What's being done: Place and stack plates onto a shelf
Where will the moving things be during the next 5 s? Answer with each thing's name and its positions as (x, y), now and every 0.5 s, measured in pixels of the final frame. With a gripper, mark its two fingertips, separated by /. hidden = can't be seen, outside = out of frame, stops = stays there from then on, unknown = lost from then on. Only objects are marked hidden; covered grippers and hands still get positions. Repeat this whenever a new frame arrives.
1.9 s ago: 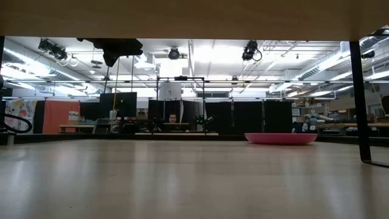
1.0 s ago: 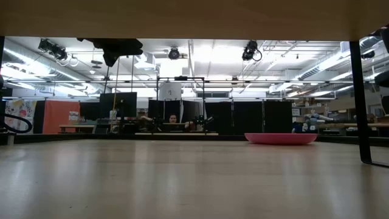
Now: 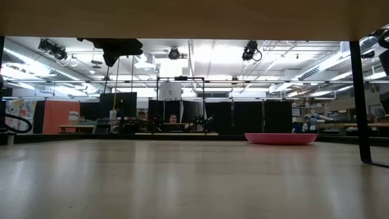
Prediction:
blue patterned paper plate: hidden hidden hidden (378, 125) (349, 108) (297, 77) (245, 45) (219, 39) (205, 38) stops
left gripper: (143, 52)/(142, 45) (143, 52)/(142, 45) (143, 52)/(142, 45) (143, 52)/(142, 45) (147, 49)/(146, 41) (157, 41)/(157, 29) (167, 33)/(167, 18) (170, 32)/(170, 16) (171, 32)/(171, 16) (171, 29)/(171, 19) (171, 26)/(171, 22)

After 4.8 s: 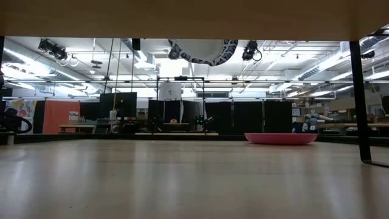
blue patterned paper plate: (203, 39) (204, 37) (205, 34) (205, 29) hidden hidden hidden hidden hidden hidden hidden
left gripper: (171, 27)/(171, 21) (171, 26)/(171, 23) (172, 25)/(172, 22) (172, 24)/(172, 21) (174, 18)/(174, 15) outside outside outside outside outside outside

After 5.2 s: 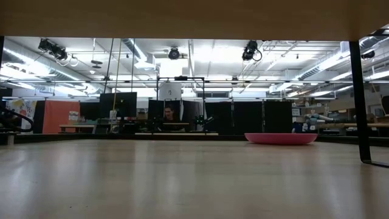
right gripper: outside outside outside outside outside outside outside (270, 58)/(274, 60) (270, 76)/(275, 77) (273, 107)/(277, 106) (277, 129)/(280, 125)

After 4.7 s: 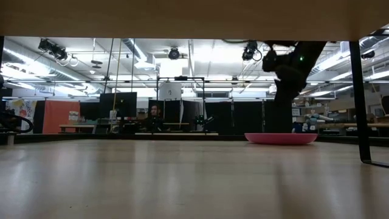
pink plastic plate: (281, 138) (281, 138) (282, 136) (282, 136) (275, 134) (261, 124) (240, 100) (218, 77) (204, 57) (198, 47) (201, 47)
left gripper: outside outside outside outside outside outside outside (123, 51)/(131, 44) (133, 47)/(140, 38) (151, 45)/(154, 32) (159, 49)/(163, 33)
right gripper: (275, 118)/(278, 116) (279, 134)/(281, 130) (279, 143)/(282, 137) (275, 142)/(277, 139) (267, 135)/(269, 133) (255, 120)/(257, 117) (238, 96)/(239, 93) (220, 73)/(220, 69) (214, 59)/(213, 55) (211, 52)/(210, 48) (213, 52)/(212, 48)

